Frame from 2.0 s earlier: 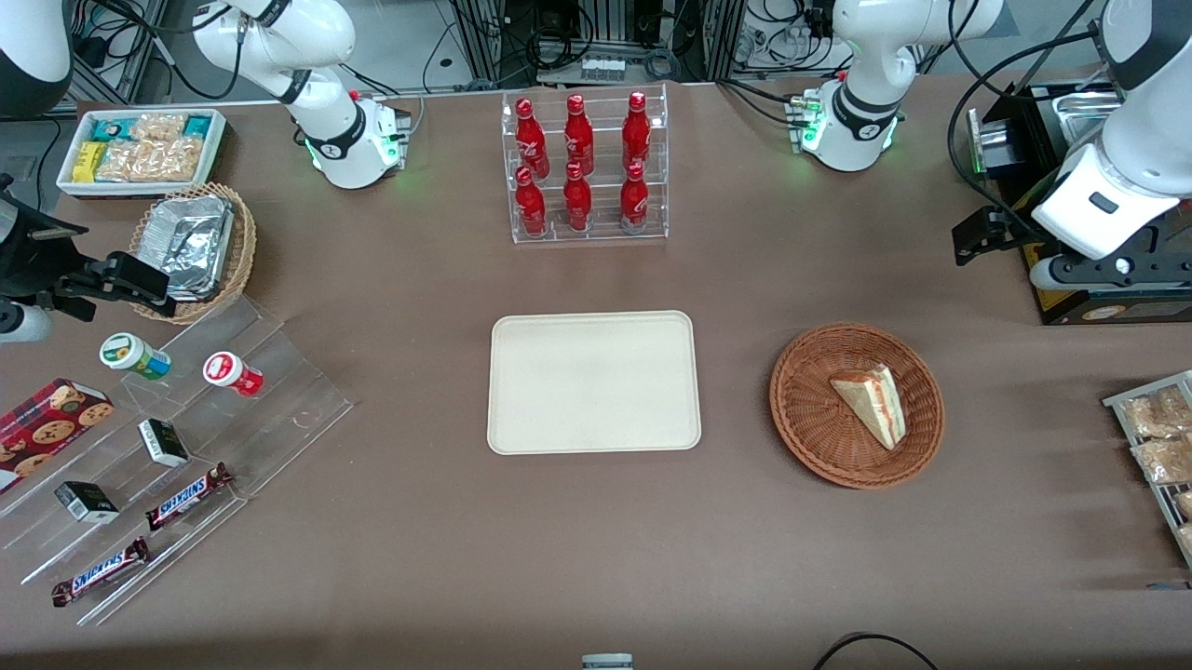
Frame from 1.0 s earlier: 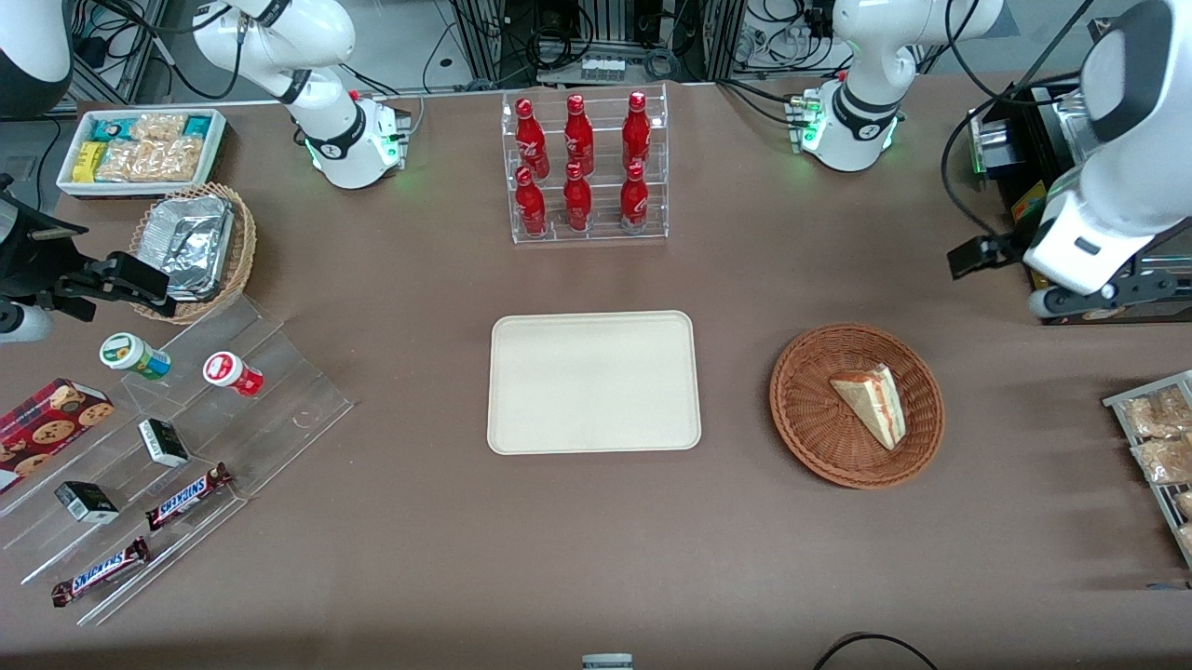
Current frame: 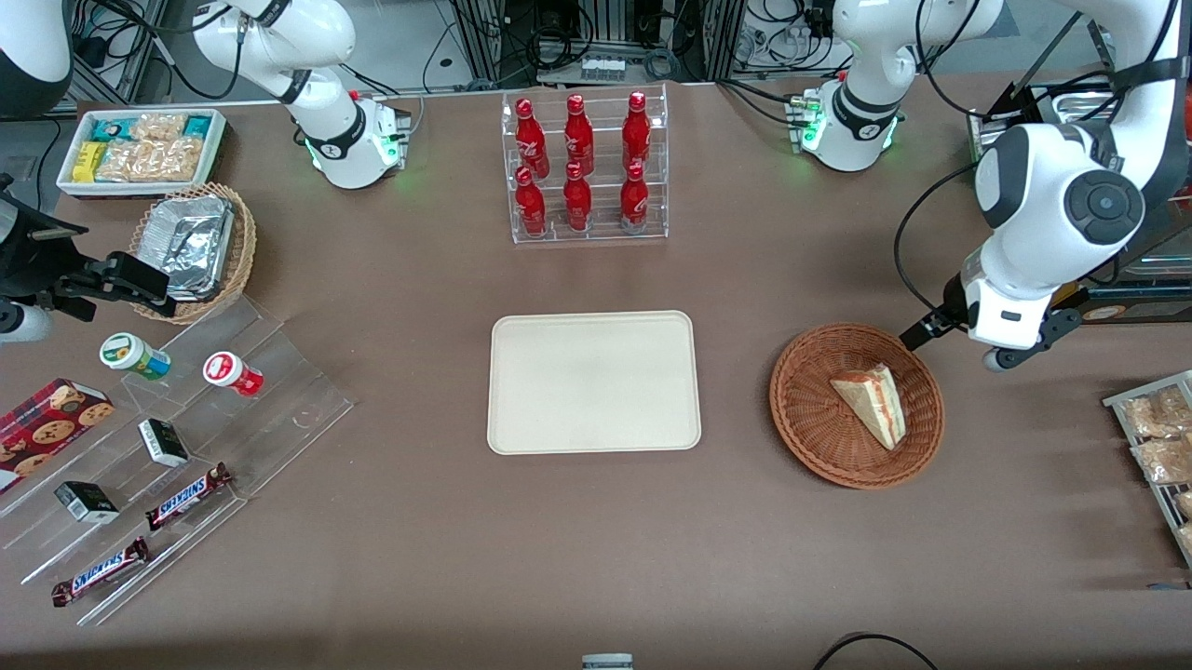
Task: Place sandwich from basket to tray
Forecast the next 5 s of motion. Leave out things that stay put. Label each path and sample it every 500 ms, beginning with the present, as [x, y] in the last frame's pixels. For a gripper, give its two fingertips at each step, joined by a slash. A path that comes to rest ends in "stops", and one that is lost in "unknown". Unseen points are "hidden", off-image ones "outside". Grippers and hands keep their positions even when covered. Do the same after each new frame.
triangular sandwich: [872, 402] [872, 402] [872, 402] [872, 402] [872, 402] [872, 402] [875, 406] [884, 390] [843, 375] [763, 356] [697, 352]
gripper: [909, 344]/[954, 315] [891, 367]/[933, 338] [871, 376]/[914, 348] [862, 389]/[904, 362] [860, 392]/[899, 367] [869, 388]/[884, 378] [874, 388]/[882, 383] [888, 371]/[895, 367] [845, 351]/[854, 348] [766, 322]/[774, 322] [699, 311]/[708, 312]

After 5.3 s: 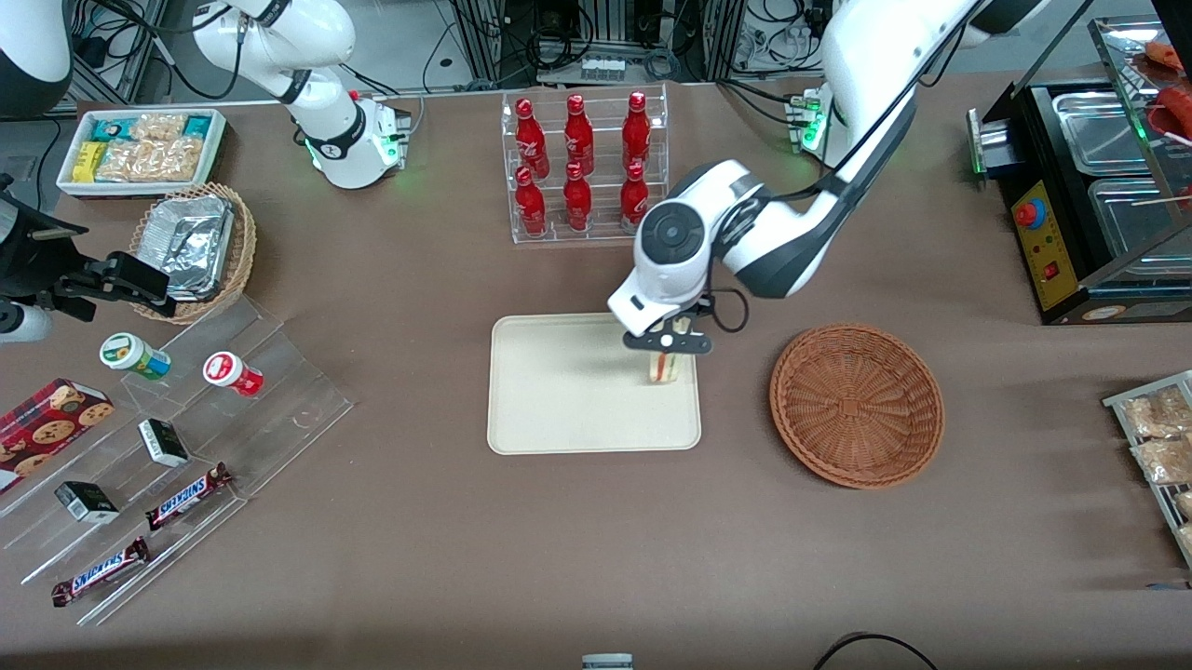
triangular sandwich: [663, 350] [647, 371] [644, 379] stops
gripper: [670, 316]/[677, 317] [650, 344]/[658, 344] [644, 354]/[652, 354] [641, 358]/[649, 358] [635, 359]/[645, 358] [629, 361]/[655, 359] [616, 362]/[666, 359] [614, 375]/[665, 367] [624, 389]/[679, 379] [697, 394]/[759, 379] [817, 415]/[881, 390]

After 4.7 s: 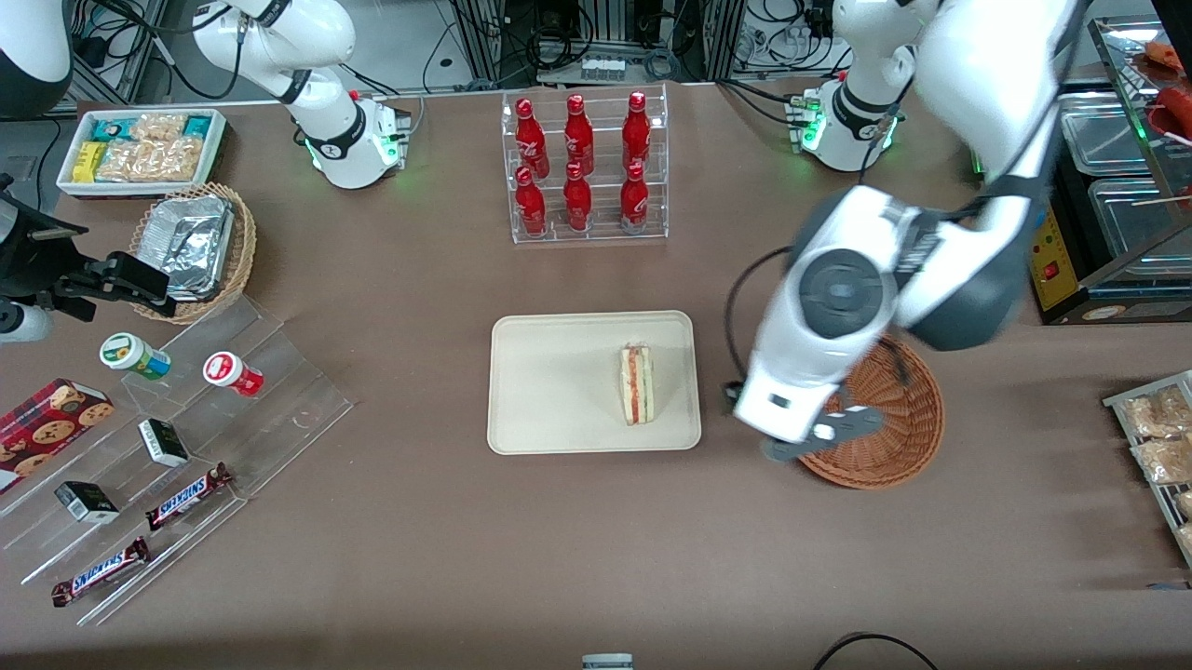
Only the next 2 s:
gripper: [740, 408]/[801, 387] [877, 403]/[944, 378] [964, 348]/[1038, 329] [961, 302]/[1036, 287] [963, 267]/[1037, 259]

